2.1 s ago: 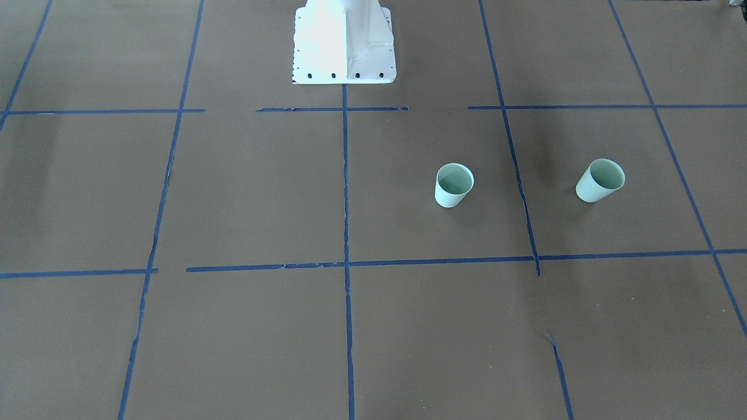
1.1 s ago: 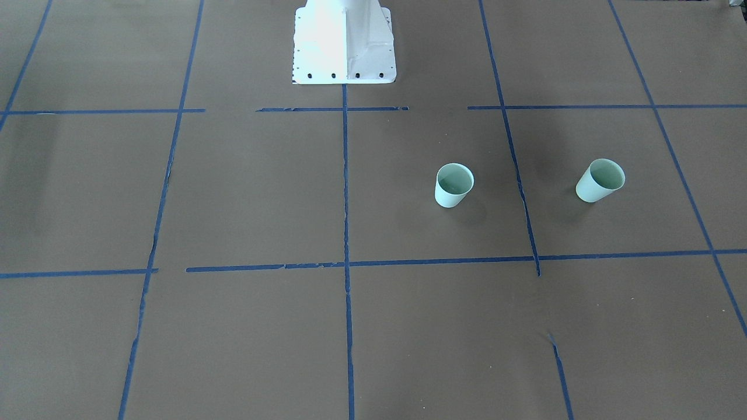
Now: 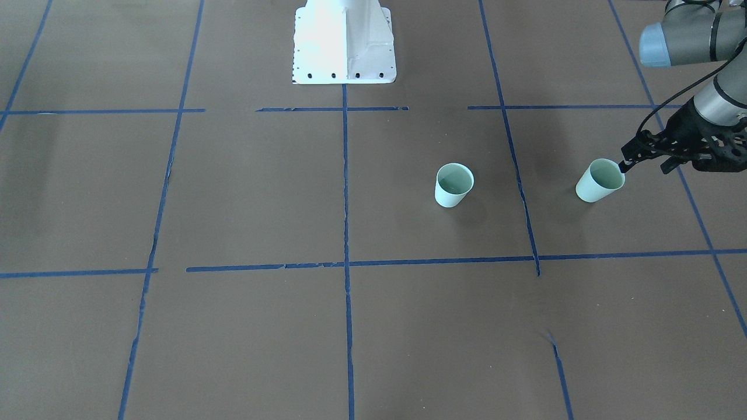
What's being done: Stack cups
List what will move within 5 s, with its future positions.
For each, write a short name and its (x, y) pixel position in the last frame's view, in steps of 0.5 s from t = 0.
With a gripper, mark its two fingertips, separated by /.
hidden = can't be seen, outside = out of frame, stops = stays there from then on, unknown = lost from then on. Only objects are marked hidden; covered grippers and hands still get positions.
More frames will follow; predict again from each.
mint green cup: (600, 181) (600, 181) (600, 181) (599, 169) (597, 155) (595, 142) (537, 140) (493, 144) (477, 155) (460, 165) (458, 172)
robot's left gripper: (655, 173)/(617, 172) (641, 174)/(604, 173) (636, 175)/(601, 173) (625, 177)/(603, 176) (612, 175)/(611, 175) (611, 143)/(610, 143) (570, 136)/(568, 136) (499, 143)/(498, 143) (480, 155)/(478, 155) (475, 164)/(474, 165) (482, 166)/(468, 167)

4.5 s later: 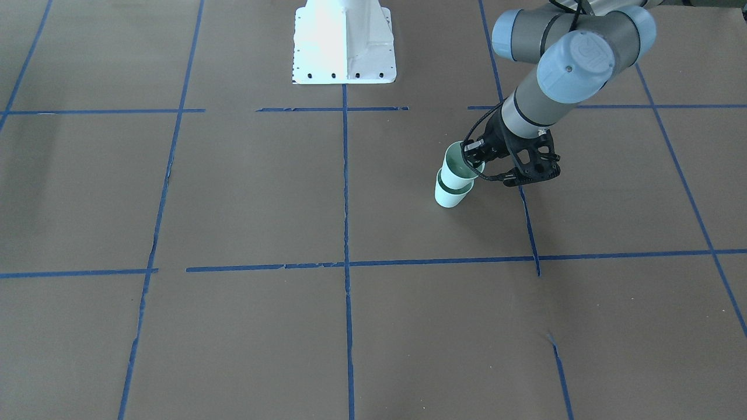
robot's left gripper: (475, 164)/(474, 165) (482, 166)/(468, 167) (519, 163)/(477, 165) (634, 166)/(583, 163) outside/(726, 166) outside outside outside outside stops

